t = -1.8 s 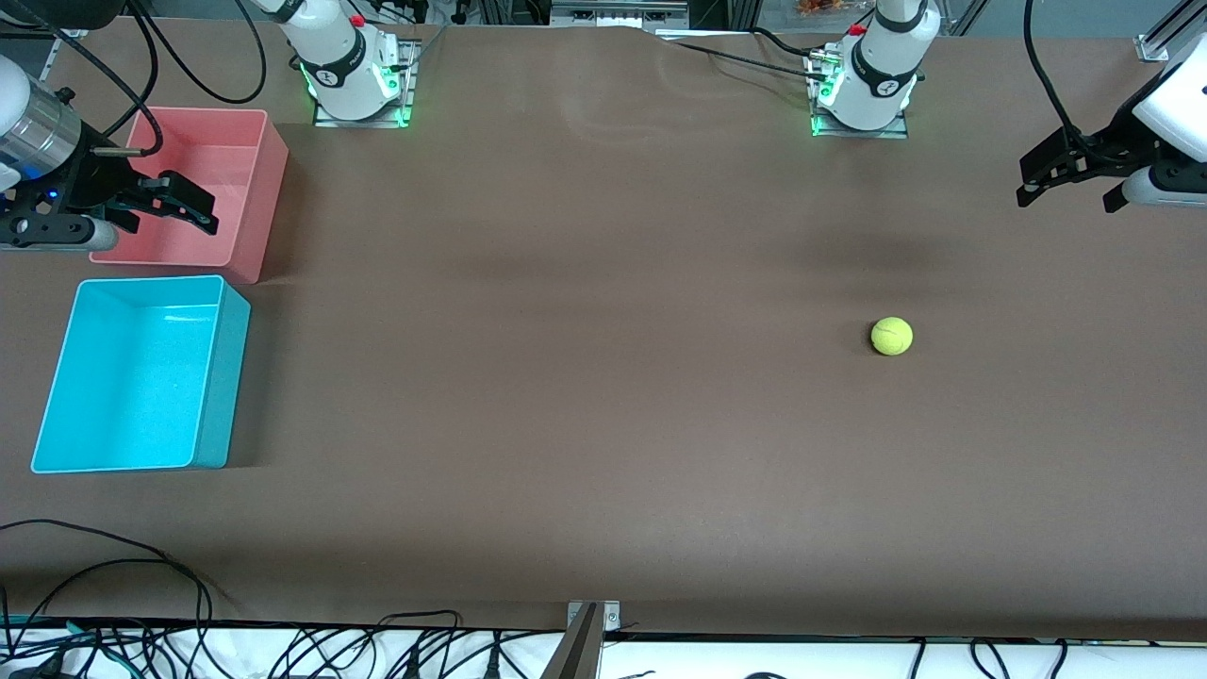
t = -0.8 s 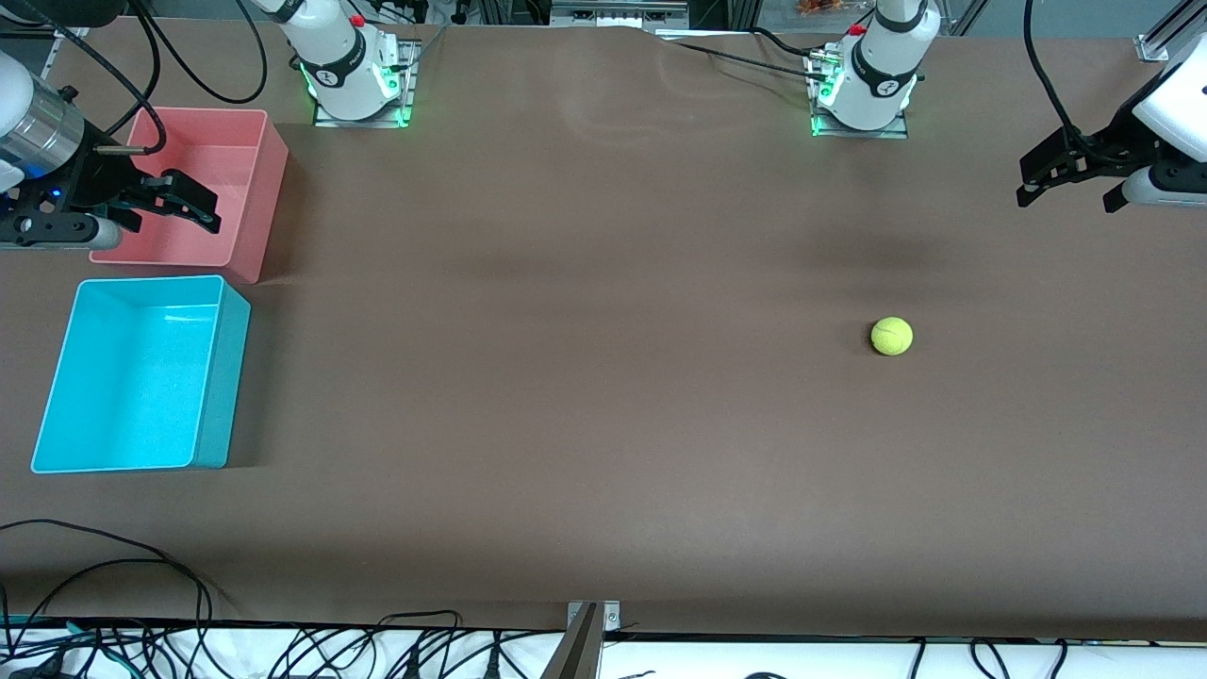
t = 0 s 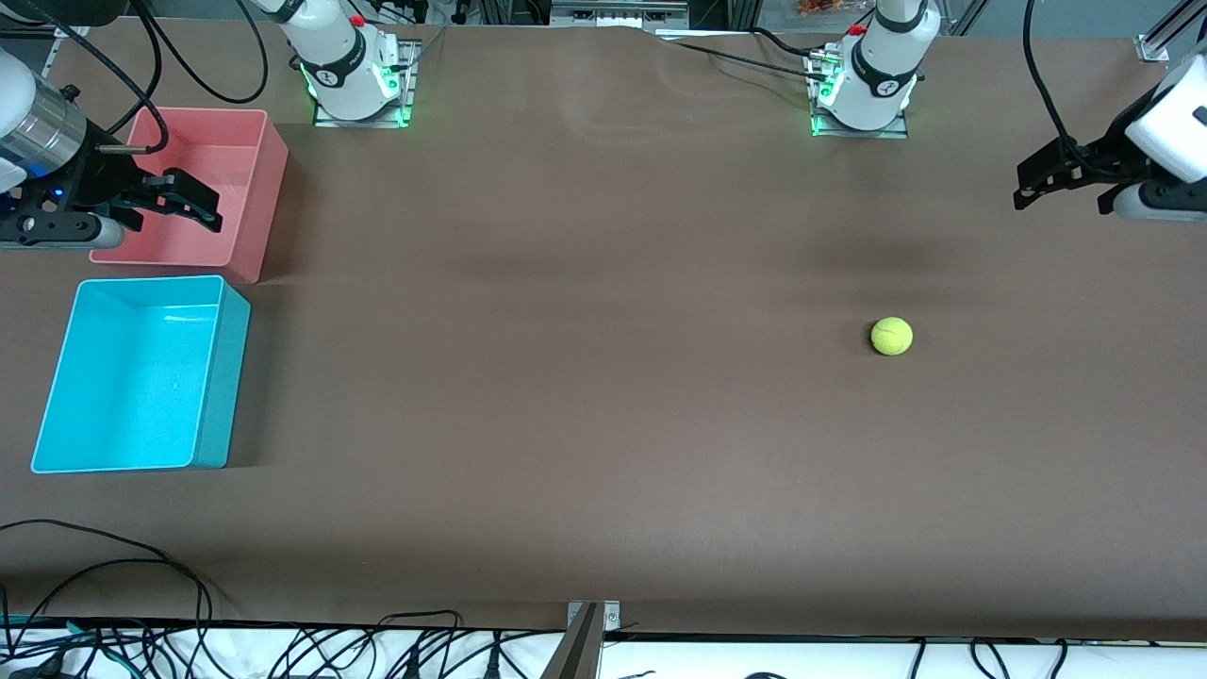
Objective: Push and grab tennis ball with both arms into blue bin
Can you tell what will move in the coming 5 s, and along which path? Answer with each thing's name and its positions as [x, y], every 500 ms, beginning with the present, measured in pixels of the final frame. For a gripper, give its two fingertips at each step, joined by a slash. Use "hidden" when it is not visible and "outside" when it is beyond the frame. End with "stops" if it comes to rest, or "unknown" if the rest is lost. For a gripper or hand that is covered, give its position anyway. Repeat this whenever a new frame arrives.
robot's left gripper: [1019, 202]/[1097, 206] [1021, 213]/[1097, 216] [1025, 220]/[1099, 221] [991, 252]/[1059, 253] [949, 300]/[1008, 300] [922, 317]/[976, 317] [919, 326]/[947, 333] [933, 326]/[933, 327] [950, 327]/[950, 328] [938, 337]/[938, 338] [911, 340]/[911, 340]

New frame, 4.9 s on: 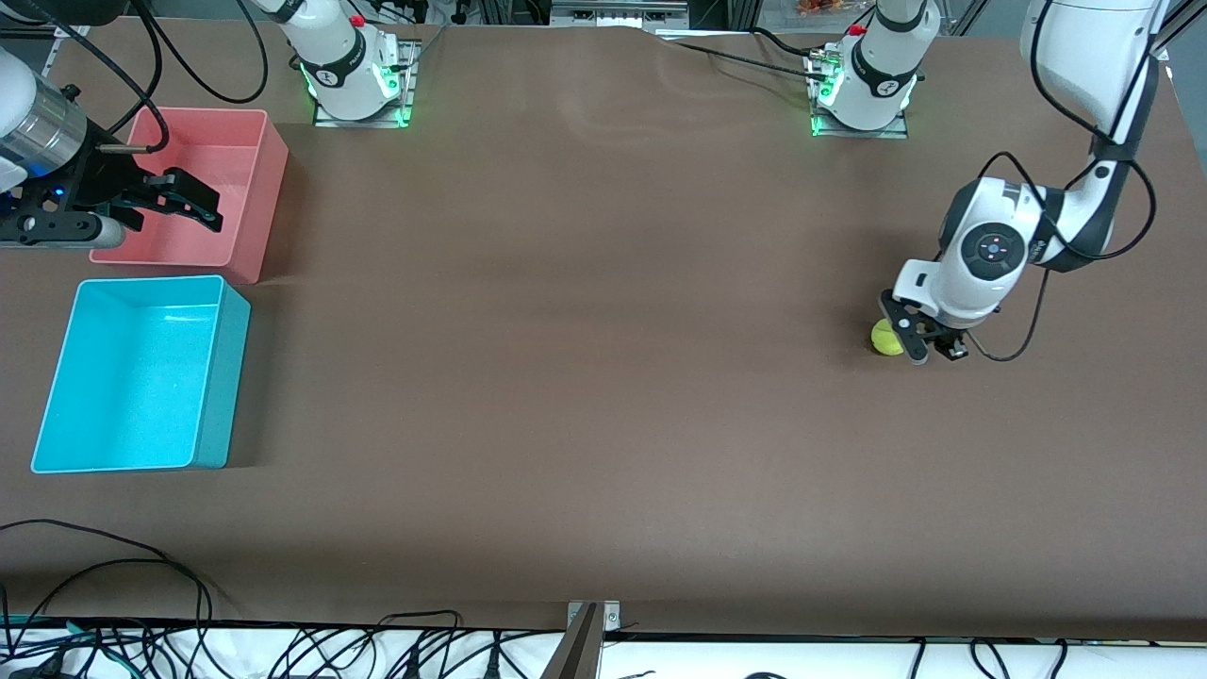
yellow tennis ball: [890, 336] [798, 324] [690, 303] [597, 286] [522, 274] [466, 263] [433, 248] [417, 237] stops
robot's left gripper: [926, 340]/[926, 341] [835, 332]/[836, 332] [847, 335]/[847, 336] [857, 339]/[857, 339] [892, 317]/[892, 317] [932, 248]/[932, 248] [963, 185]/[977, 188] [975, 149]/[1025, 159] [978, 135]/[1053, 142] [979, 138]/[1055, 145] [1005, 155]/[1082, 160]
robot's right gripper: [139, 227]/[212, 227] [139, 227]/[212, 227] [139, 227]/[212, 227] [139, 225]/[212, 224] [139, 223]/[212, 223] [151, 220]/[223, 218] [197, 215]/[268, 208] [282, 241]/[348, 228] [313, 248]/[372, 238] [360, 240]/[412, 229] [373, 234]/[421, 223]

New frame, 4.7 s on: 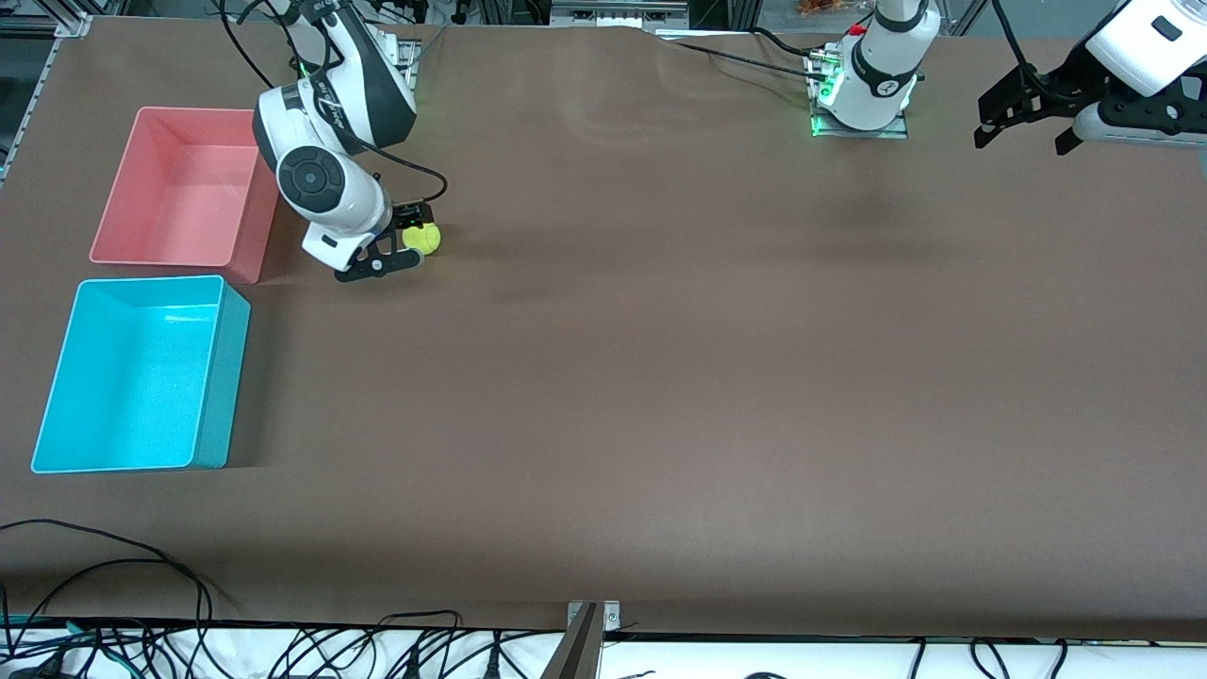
yellow tennis ball: [421, 236] [424, 237] [426, 238] [426, 240] [427, 241] [401, 246] [307, 272] [230, 298] [175, 318] [186, 320] [200, 317]
robot's left gripper: [980, 141]/[1055, 147] [1026, 185]/[1104, 187] [1022, 215]/[1099, 217] [1013, 212]/[1090, 215] stops
robot's right gripper: [367, 236]/[418, 225] [377, 234]/[425, 223] [390, 239]/[436, 226] [399, 242]/[444, 229] [411, 245]/[442, 236] [382, 245]/[418, 236] [278, 278]/[317, 264] [181, 312]/[217, 291] [164, 334]/[194, 311] [180, 330]/[205, 308] [177, 337]/[213, 307]

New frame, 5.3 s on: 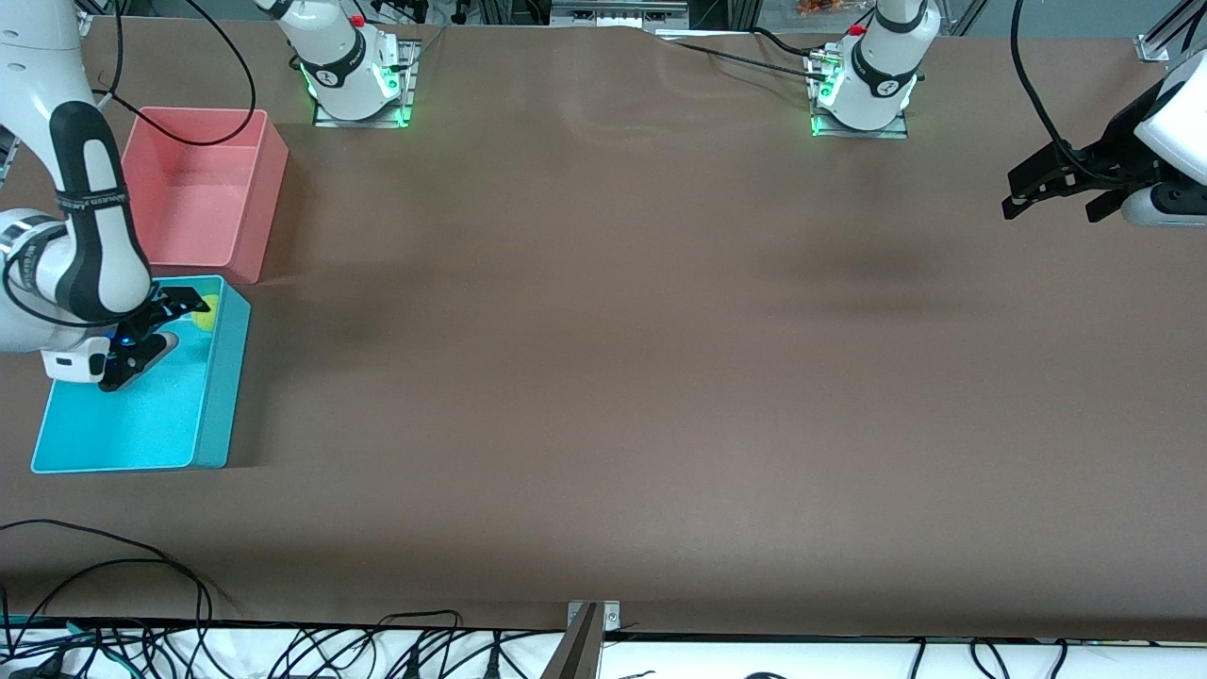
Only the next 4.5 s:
robot's right gripper: [169, 342]/[204, 310] [148, 322]/[185, 290] [184, 308]/[232, 280] [206, 291]/[269, 271] [205, 277]/[271, 266] [130, 206]/[196, 202] [115, 220]/[186, 217] [110, 230]/[183, 226] stops

